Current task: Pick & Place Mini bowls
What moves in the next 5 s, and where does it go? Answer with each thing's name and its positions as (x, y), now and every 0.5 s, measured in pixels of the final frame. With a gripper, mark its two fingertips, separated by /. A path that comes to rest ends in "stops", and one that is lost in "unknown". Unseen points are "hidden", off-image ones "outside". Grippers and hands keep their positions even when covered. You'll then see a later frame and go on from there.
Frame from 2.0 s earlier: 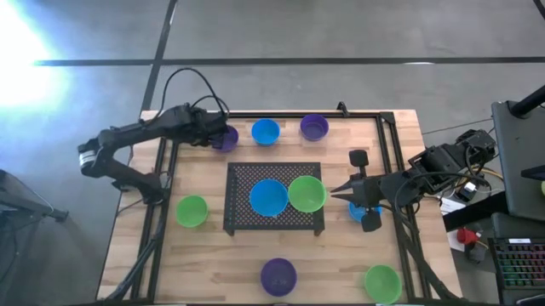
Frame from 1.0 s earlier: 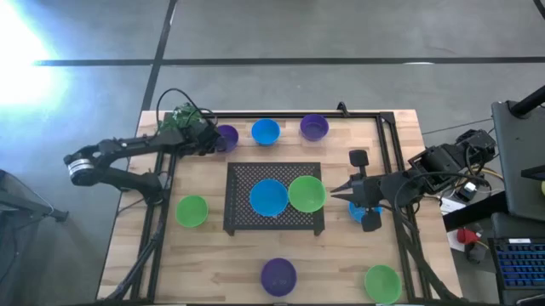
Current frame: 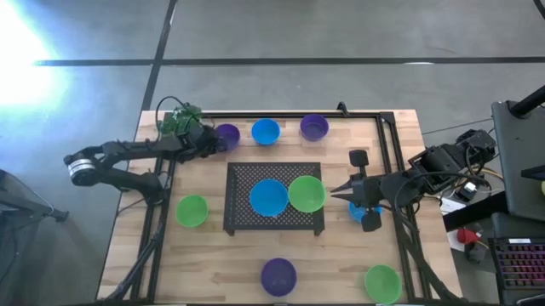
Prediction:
purple mini bowl: (227, 137) (228, 136) (228, 136) (228, 136) (229, 135) (229, 135) (230, 134) (231, 134) (232, 135) (232, 130) (224, 124)
robot's left gripper: (210, 145)/(212, 145) (217, 141)/(220, 140) (214, 143)/(217, 142) (214, 142)/(216, 141) (213, 141)/(216, 140) (214, 142)/(217, 141) (216, 140)/(218, 139) (218, 140)/(220, 139) (219, 141)/(220, 140) (220, 134)/(220, 134) (211, 123)/(211, 123)

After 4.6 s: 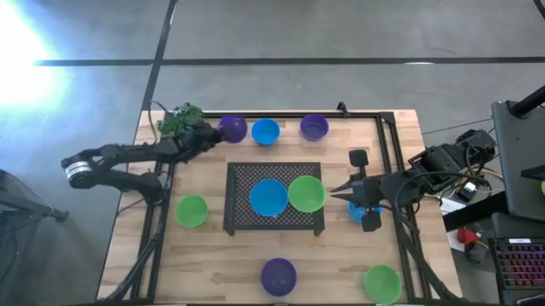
purple mini bowl: (232, 128) (222, 122) (219, 143) (222, 175) (228, 193) (231, 201) (233, 204) stops
robot's left gripper: (220, 130)/(220, 130) (208, 123)/(208, 123) (204, 137)/(204, 137) (212, 163)/(212, 163) (220, 179)/(220, 179) (225, 186)/(225, 186) (225, 189)/(225, 189) (227, 189)/(227, 189) (228, 186)/(229, 189) (234, 161)/(235, 164) (238, 155)/(239, 158)
robot's right gripper: (332, 195)/(331, 193) (332, 195)/(331, 193) (332, 195)/(331, 193) (332, 195)/(331, 193) (332, 195)/(331, 193) (332, 195)/(331, 193) (332, 195)/(331, 193) (332, 195)/(331, 193) (332, 195)/(331, 193) (333, 195)/(333, 192) (351, 188)/(352, 187)

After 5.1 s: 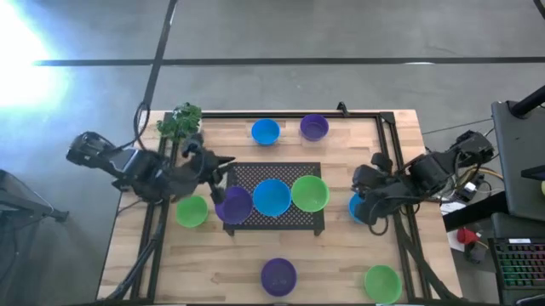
blue mini bowl: (364, 208) (364, 208) (364, 208) (364, 208) (363, 206) (362, 205) (361, 201) (364, 191) (360, 177) (346, 161) (320, 160)
robot's left gripper: (235, 158)/(237, 162) (234, 175)/(235, 179) stops
robot's right gripper: (353, 189)/(353, 187) (364, 205)/(365, 204) (365, 213)/(365, 211) (357, 214)/(361, 210) (354, 217)/(358, 212) (352, 217)/(356, 212) (354, 213)/(354, 213) (358, 203)/(358, 203) (353, 192)/(353, 192) (344, 173)/(344, 173) (320, 176)/(320, 176)

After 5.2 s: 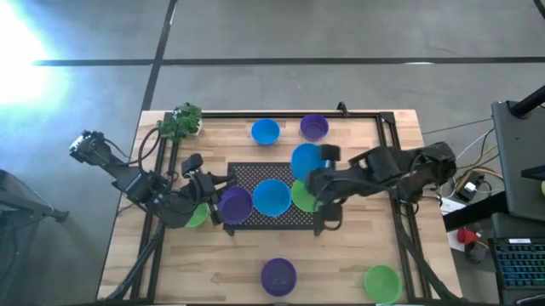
blue mini bowl: (309, 163) (284, 184) (277, 193) (272, 200) stops
robot's left gripper: (235, 177)/(237, 181) (236, 178)/(237, 181) (236, 178)/(237, 181) (236, 178)/(237, 182) (236, 178)/(237, 182) (236, 180)/(238, 183) (236, 180)/(238, 183) (236, 180)/(238, 183) (235, 182)/(237, 185) (224, 205)/(224, 208) (205, 229)/(205, 233)
robot's right gripper: (310, 183)/(310, 183) (292, 204)/(292, 204) (287, 215)/(287, 215) (284, 216)/(284, 216) (284, 215)/(284, 215) (285, 217)/(282, 211) (281, 213)/(278, 208) (283, 214)/(282, 210) (287, 212)/(285, 209) (308, 218)/(306, 214) (312, 219)/(310, 215)

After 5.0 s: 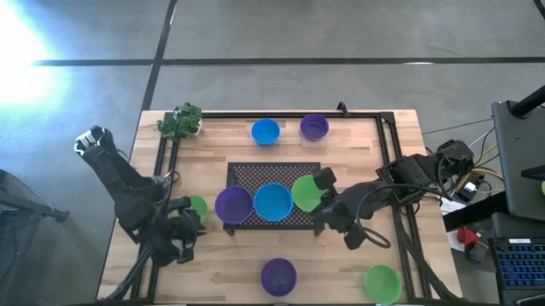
green mini bowl: (192, 211) (192, 211) (192, 211) (191, 209) (192, 209) (192, 209) (192, 208) (191, 209) (193, 203) (199, 187) (205, 170)
robot's left gripper: (205, 229)/(205, 233) (201, 222)/(201, 225) (199, 220)/(199, 222) (199, 220)/(200, 223) (197, 222)/(198, 224) (197, 222)/(198, 225) (197, 221)/(198, 224) (196, 223)/(196, 224) (196, 224)/(196, 224) (198, 213)/(198, 213) (211, 189)/(211, 189)

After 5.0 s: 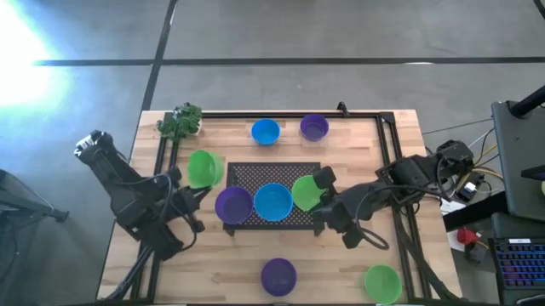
green mini bowl: (205, 169) (221, 166) (238, 163) (248, 159) (252, 155) (253, 153) (256, 153) (260, 155) (264, 157) (266, 159) (269, 159)
robot's left gripper: (212, 187)/(212, 187) (230, 186)/(230, 186) (247, 179)/(247, 179) (256, 177)/(256, 177) (258, 171)/(258, 171) (260, 168)/(260, 168) (267, 172)/(267, 172) (266, 172)/(266, 172) (267, 173)/(267, 173) (269, 175)/(269, 176) (267, 174)/(269, 178)
robot's right gripper: (310, 216)/(308, 212) (291, 196)/(291, 192) (283, 188)/(283, 184) (281, 169)/(283, 164) (278, 162)/(282, 151) (272, 162)/(275, 150) (271, 150)/(274, 139) (277, 148)/(280, 139) (280, 145)/(280, 144) (280, 145)/(280, 145) (283, 141)/(283, 141)

